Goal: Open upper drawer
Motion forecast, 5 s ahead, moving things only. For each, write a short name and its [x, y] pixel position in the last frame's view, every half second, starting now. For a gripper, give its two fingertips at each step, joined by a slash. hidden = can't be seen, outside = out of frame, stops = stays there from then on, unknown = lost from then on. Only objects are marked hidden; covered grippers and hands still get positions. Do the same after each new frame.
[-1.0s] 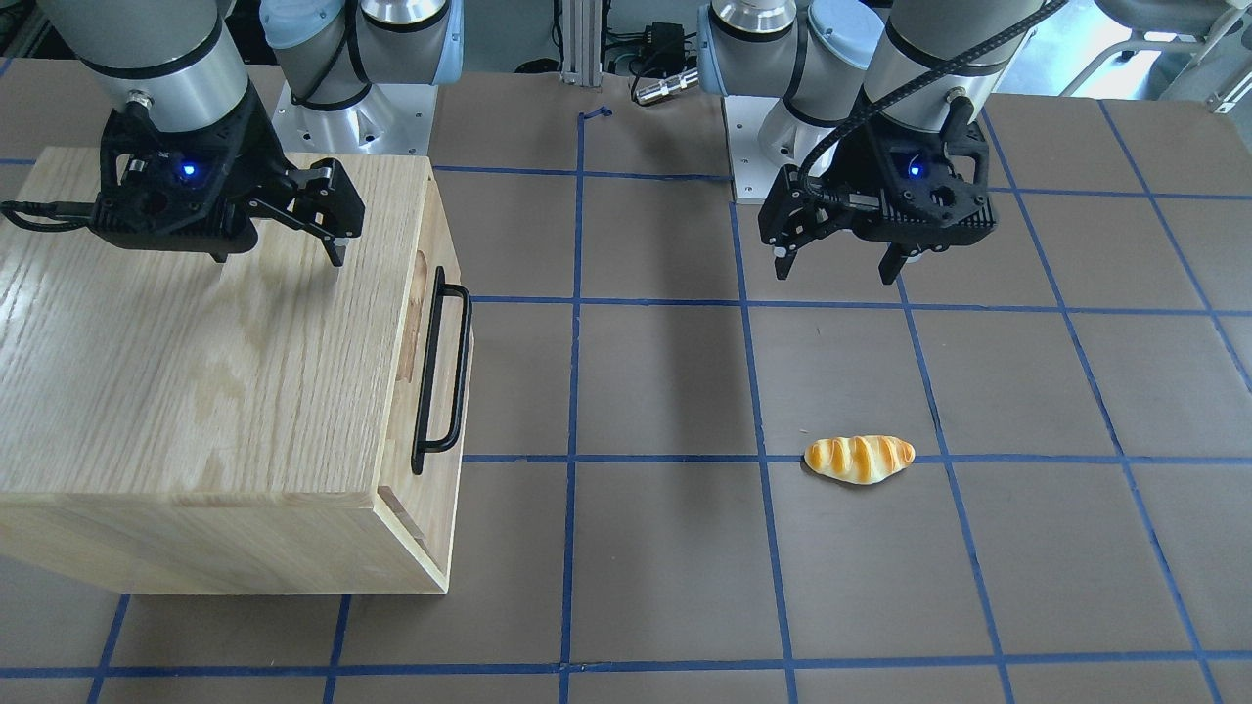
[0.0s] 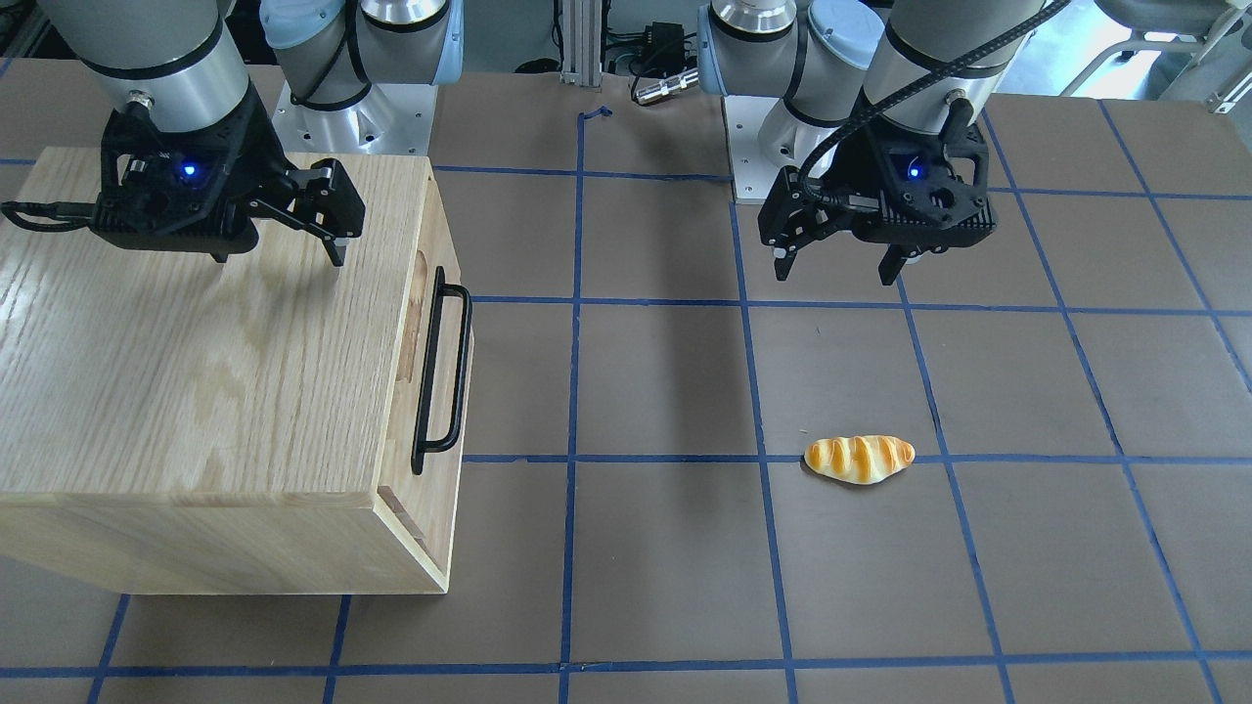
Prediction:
wooden upper drawer with black handle: [305, 362] [305, 362] [305, 362] [305, 362] [305, 362] [305, 362] [305, 362] [310, 362] [337, 362] [387, 362] [438, 362]
robot's left gripper: [879, 280]/[783, 277] [873, 283]/[778, 280] [811, 316]/[721, 318] [654, 349]/[563, 349] [583, 351]/[493, 343] [554, 371]/[466, 363] [532, 375]/[445, 367] [536, 385]/[449, 377] [564, 397]/[477, 389] [629, 413]/[545, 407] [668, 414]/[585, 412]

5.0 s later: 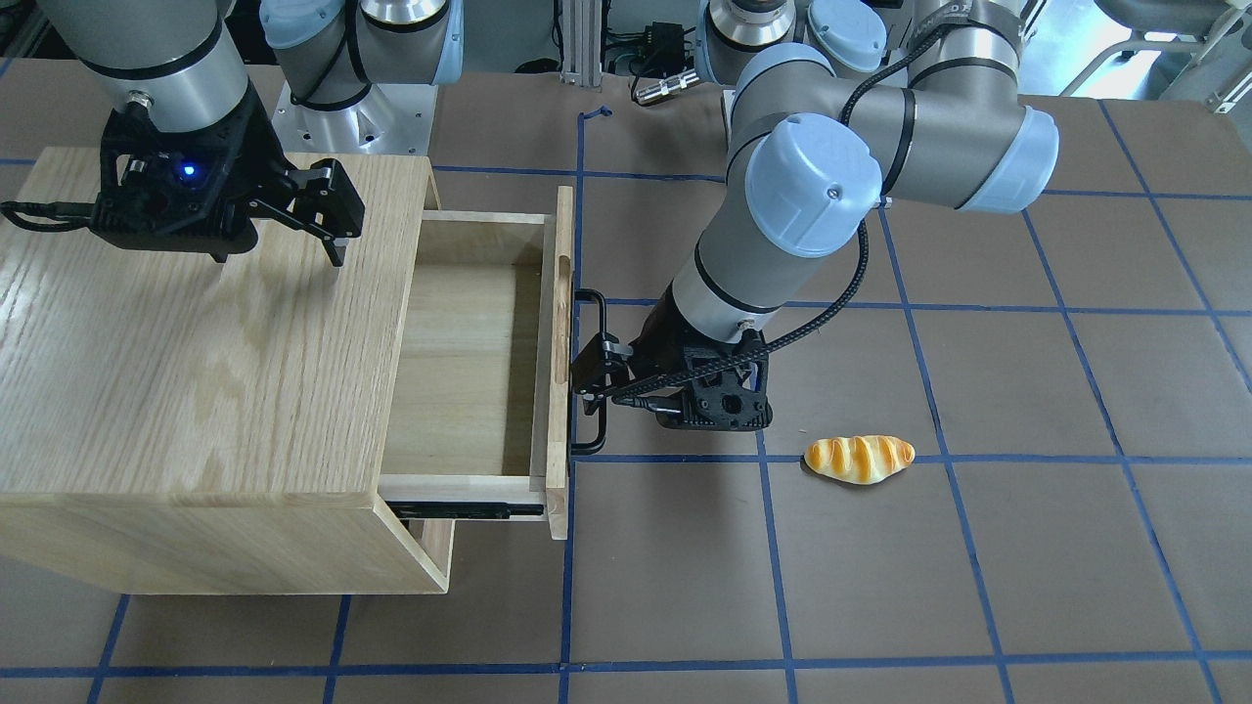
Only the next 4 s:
wooden upper drawer with black handle: [442, 362] [465, 362] [489, 362] stops
robot's left gripper: [672, 415]/[589, 412] [703, 412]/[621, 413] [749, 387]/[667, 388] [857, 295]/[766, 293] [928, 240]/[828, 239] [931, 254]/[830, 249] [924, 259]/[823, 252] stops

